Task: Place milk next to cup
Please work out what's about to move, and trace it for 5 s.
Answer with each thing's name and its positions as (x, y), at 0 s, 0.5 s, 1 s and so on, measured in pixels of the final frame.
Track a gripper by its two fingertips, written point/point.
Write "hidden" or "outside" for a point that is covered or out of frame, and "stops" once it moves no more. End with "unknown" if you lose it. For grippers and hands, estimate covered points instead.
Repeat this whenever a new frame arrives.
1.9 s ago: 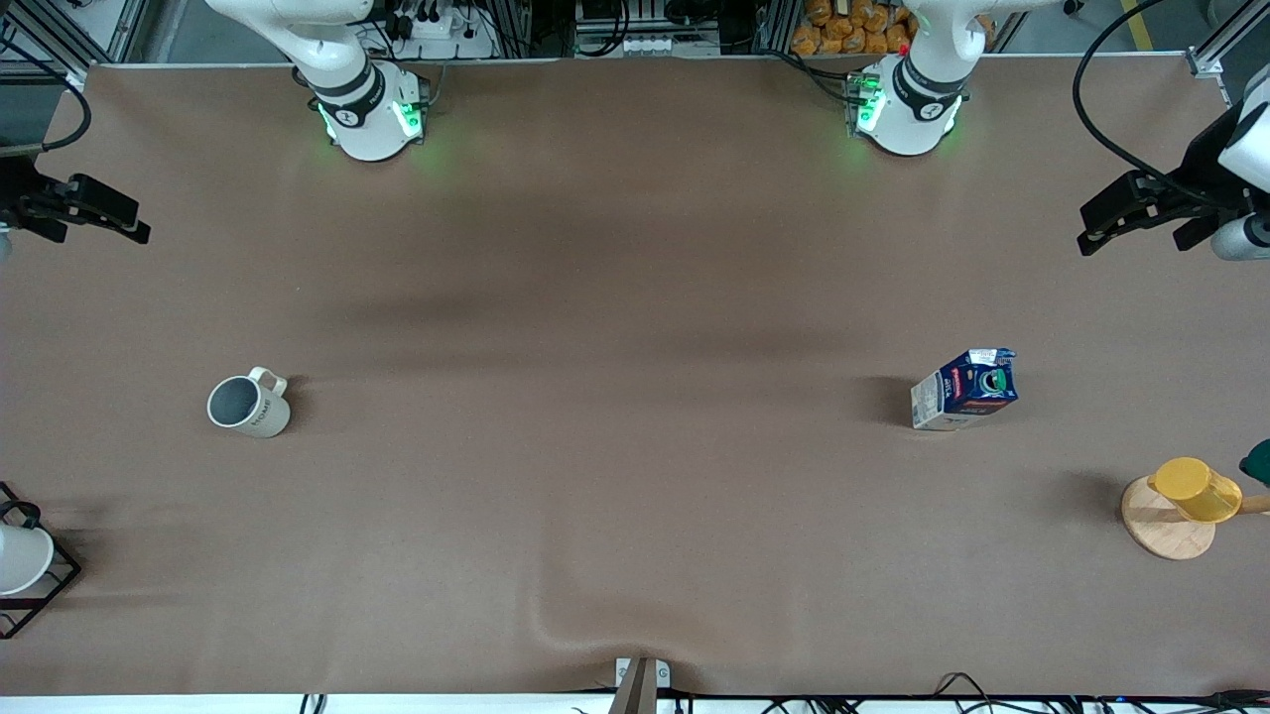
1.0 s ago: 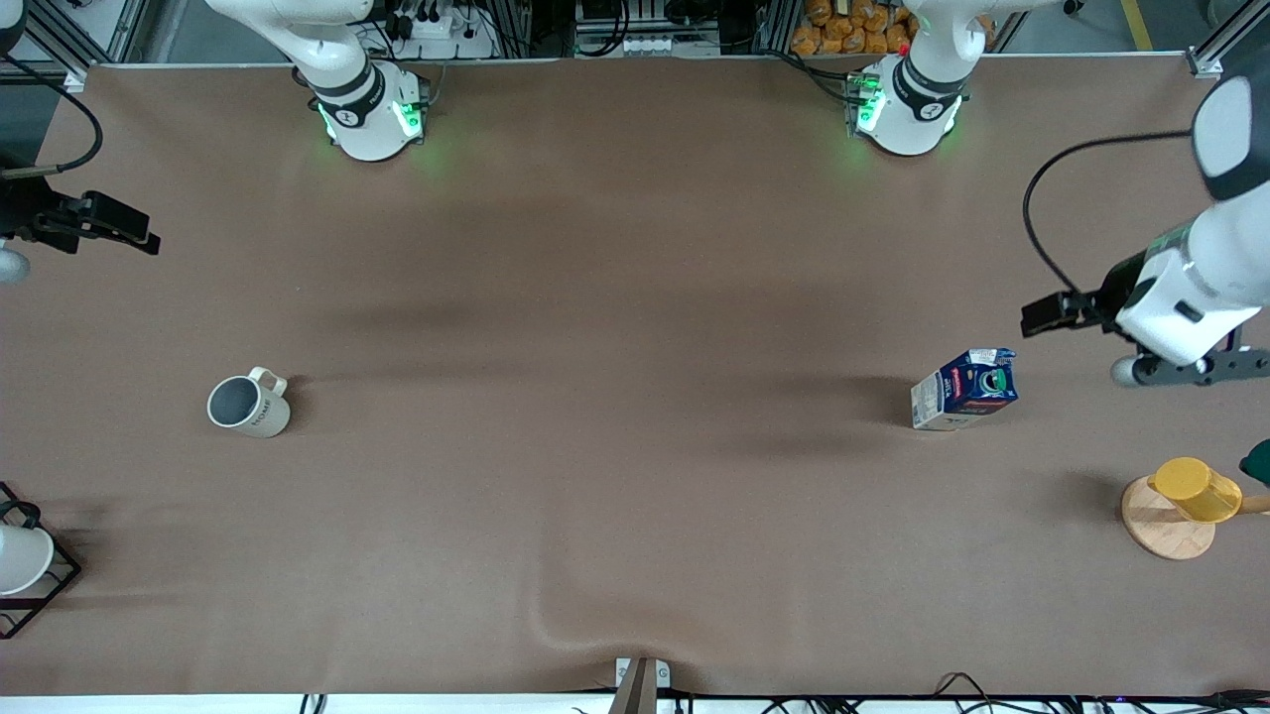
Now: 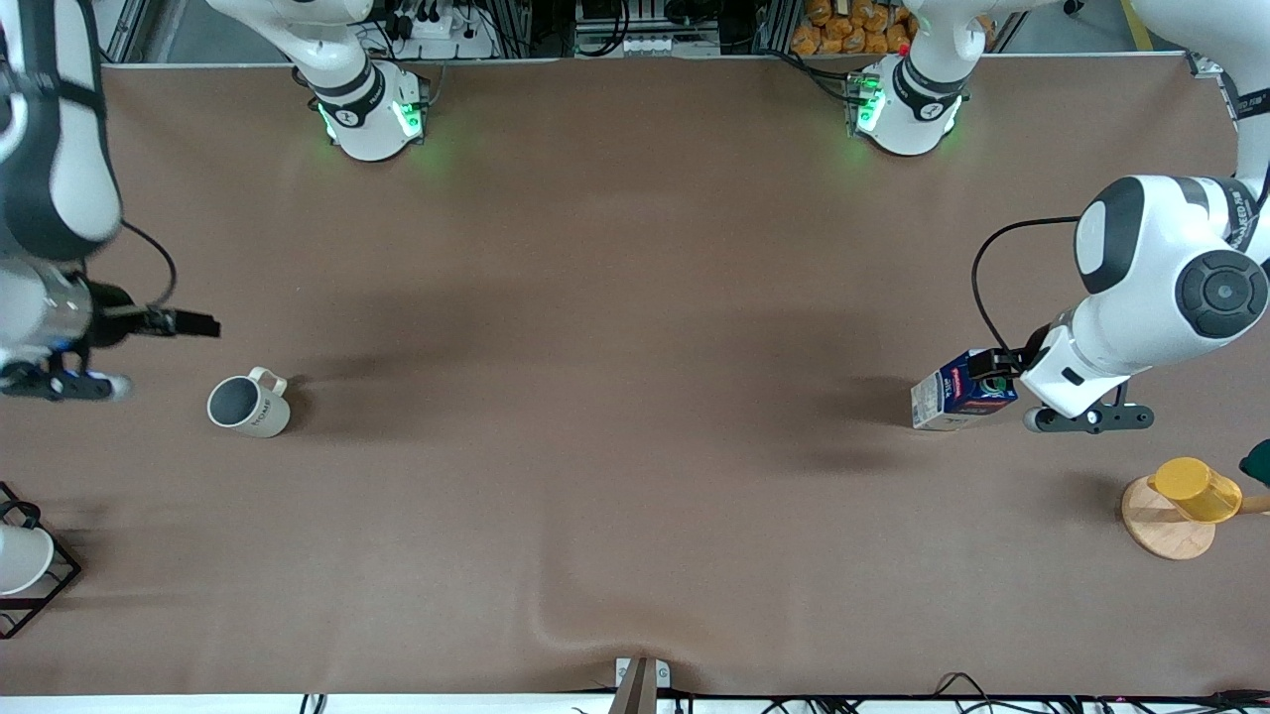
white mug with grey interior: (248, 403) (248, 403) (248, 403) (248, 403) (248, 403) (247, 401) (245, 396) (247, 391) (250, 387) (264, 382) (331, 367)
robot's left gripper: (978, 376)/(1043, 373) (971, 377)/(1034, 374) (962, 380)/(1023, 378) (961, 380)/(1021, 378) (964, 380)/(1013, 379) (967, 381)/(1008, 379) (971, 381)/(1003, 380) (972, 383)/(1004, 382) stops
robot's right gripper: (151, 324)/(213, 326) (180, 379)/(237, 374) (181, 407)/(236, 394) (225, 400)/(276, 386) (247, 397)/(280, 388) (262, 394)/(266, 393) (261, 392)/(265, 392) (268, 385)/(271, 385) (269, 382)/(272, 382) (271, 381)/(275, 381) (350, 370)/(353, 370)

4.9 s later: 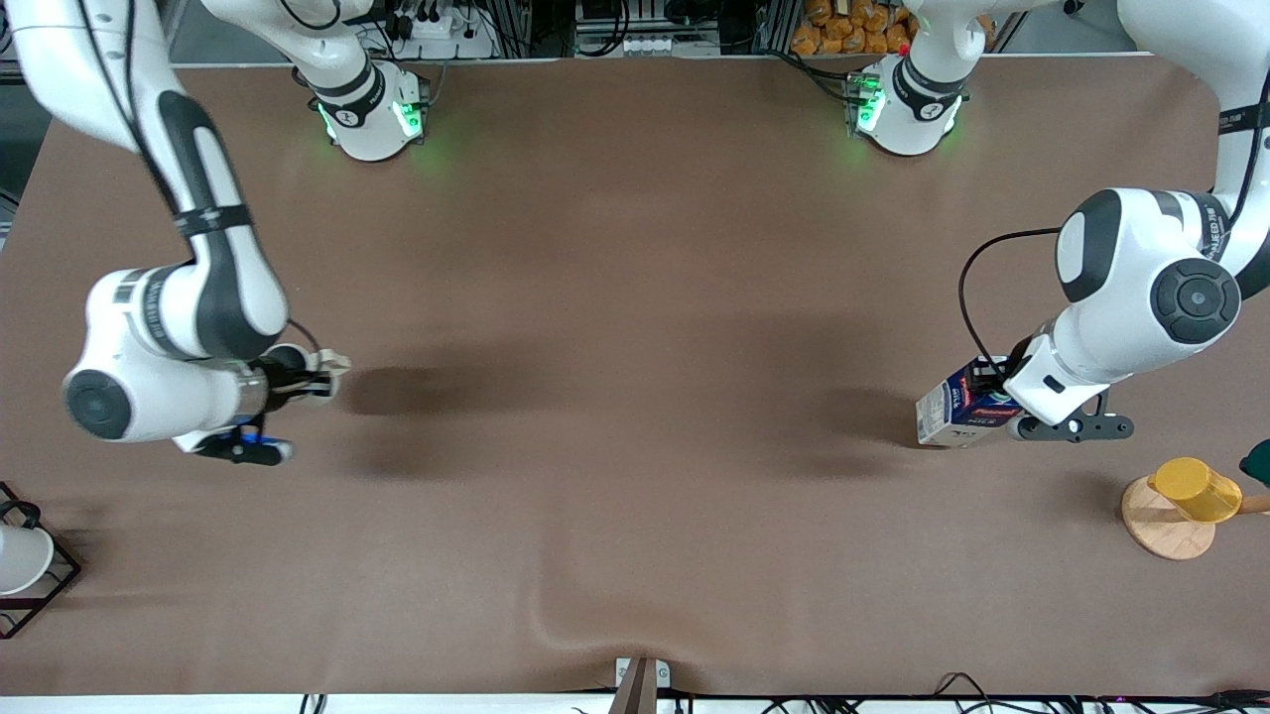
white mug with grey interior: (306, 373) (439, 343) (542, 366) (571, 393) (581, 409) stops
blue and white milk carton: (970, 403) (970, 403) (970, 403) (973, 400) (976, 395) (941, 391) (816, 361) (672, 325) (618, 336) (600, 339) (594, 338)
robot's left gripper: (975, 389)/(1008, 389) (975, 389)/(1008, 389) (975, 389)/(1009, 389) (978, 386)/(1012, 386) (982, 382)/(1016, 382) (962, 379)/(996, 379) (819, 344)/(854, 343) (659, 295)/(692, 295) (598, 313)/(628, 315) (590, 314)/(622, 316) (569, 318)/(628, 320)
robot's right gripper: (325, 375)/(328, 375) (451, 345)/(455, 347) (556, 365)/(560, 366) (598, 388)/(602, 390) (583, 397)/(608, 409) (562, 390)/(611, 413) (485, 383)/(541, 399) (260, 385)/(319, 381) (96, 280)/(171, 270) (69, 221)/(150, 218) (51, 226)/(134, 222)

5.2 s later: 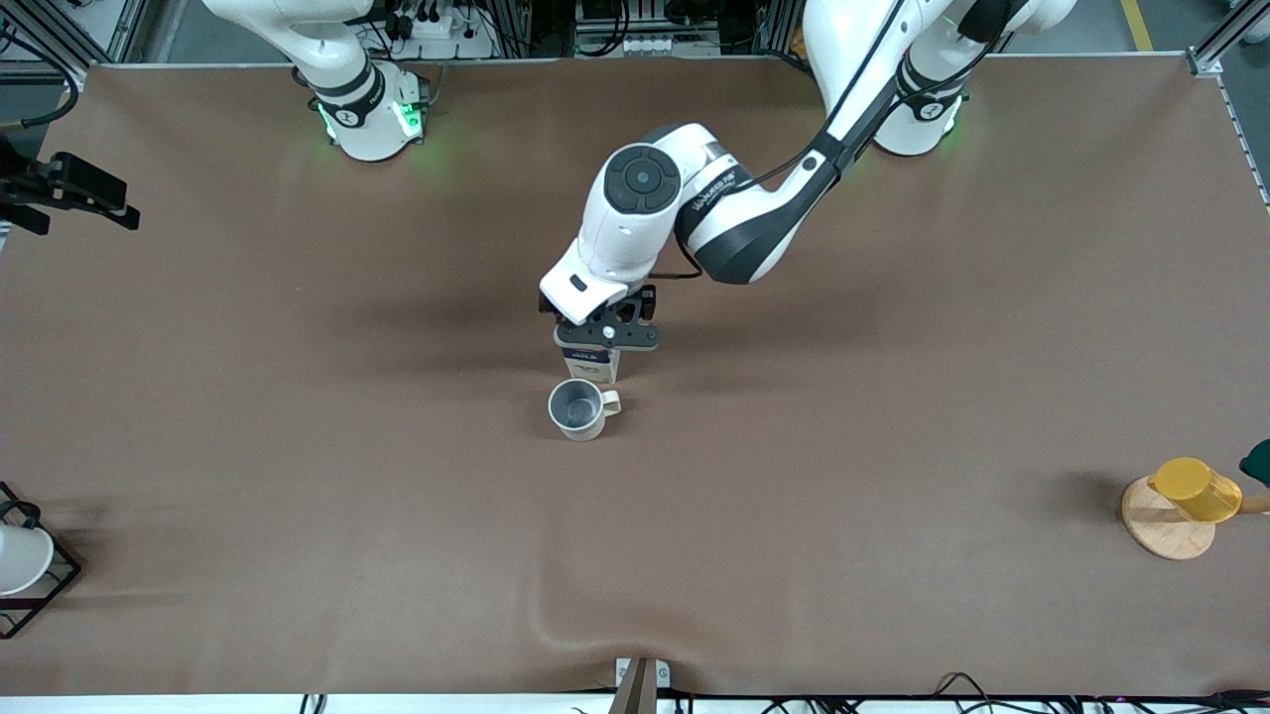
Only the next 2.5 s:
robot's left gripper: (559, 317)/(619, 321) (627, 315)/(699, 311) (915, 346)/(983, 316) (1074, 332)/(1147, 304) (1076, 302)/(1157, 285) (1073, 294)/(1159, 284)

